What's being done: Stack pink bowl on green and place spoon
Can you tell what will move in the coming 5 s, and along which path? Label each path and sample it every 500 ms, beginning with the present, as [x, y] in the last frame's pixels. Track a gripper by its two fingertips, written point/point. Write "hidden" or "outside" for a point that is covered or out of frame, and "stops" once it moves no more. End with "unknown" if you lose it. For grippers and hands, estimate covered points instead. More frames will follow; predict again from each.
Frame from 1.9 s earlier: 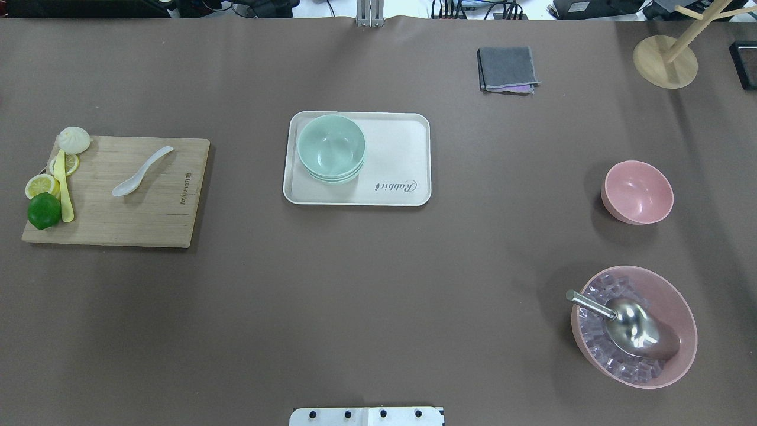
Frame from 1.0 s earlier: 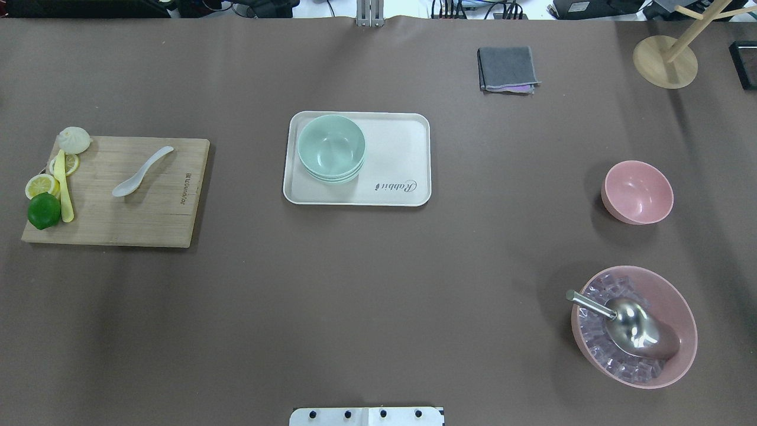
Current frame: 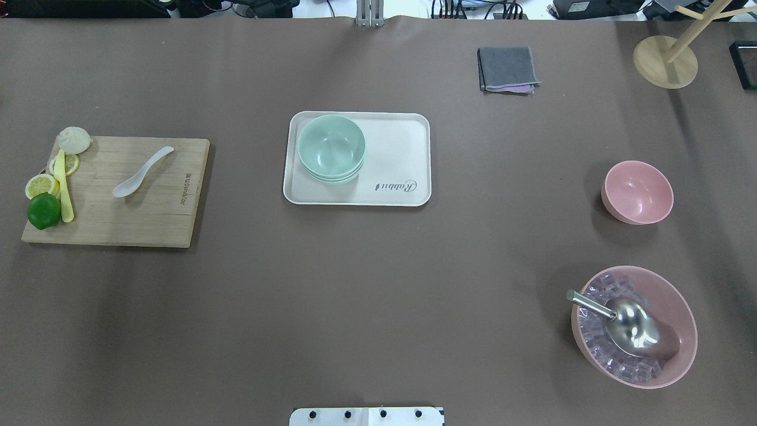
small pink bowl: [638, 193] [638, 193] [638, 193] [638, 193] [638, 193] [632, 189] [575, 142] [480, 115] [377, 129] [313, 142] [304, 146]
robot's left gripper: outside outside outside outside outside outside outside/[32, 134] [83, 127]/[114, 140] [138, 149]/[159, 163] [148, 150]/[166, 165] [149, 157]/[158, 163]
robot's right gripper: outside outside [735, 176]/outside [658, 178]/[696, 176] [650, 191]/[685, 190] [655, 193]/[662, 193] [599, 149]/[600, 149] [503, 123]/[505, 124] [398, 150]/[400, 151] [347, 158]/[349, 159] [338, 162]/[340, 163]

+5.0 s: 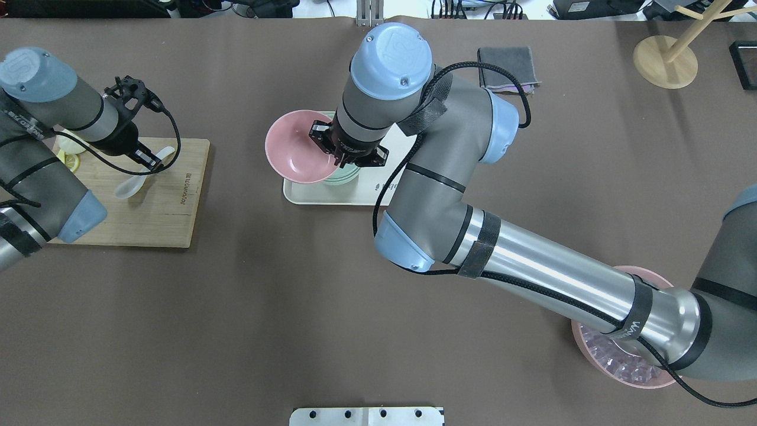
small pink bowl: [303, 147] [312, 146] [322, 145] [331, 144] stops
white soup spoon: [141, 173] [170, 161] [199, 149] [228, 137] [277, 137] [326, 137] stops
robot's left gripper: [150, 157]/[157, 163] [153, 157]/[159, 161] [177, 143]/[183, 146] [247, 113]/[255, 114] [317, 106]/[324, 107] [332, 115]/[342, 115] [250, 109]/[289, 110] [92, 90]/[132, 100] outside/[12, 110] outside outside
robot's right gripper: [339, 161]/[341, 162] [354, 149]/[356, 150] [348, 142]/[368, 150] [416, 131]/[458, 147] [506, 132]/[548, 141] [527, 130]/[569, 137] [570, 126]/[612, 129] [674, 114]/[714, 110] [746, 129]/outside outside outside

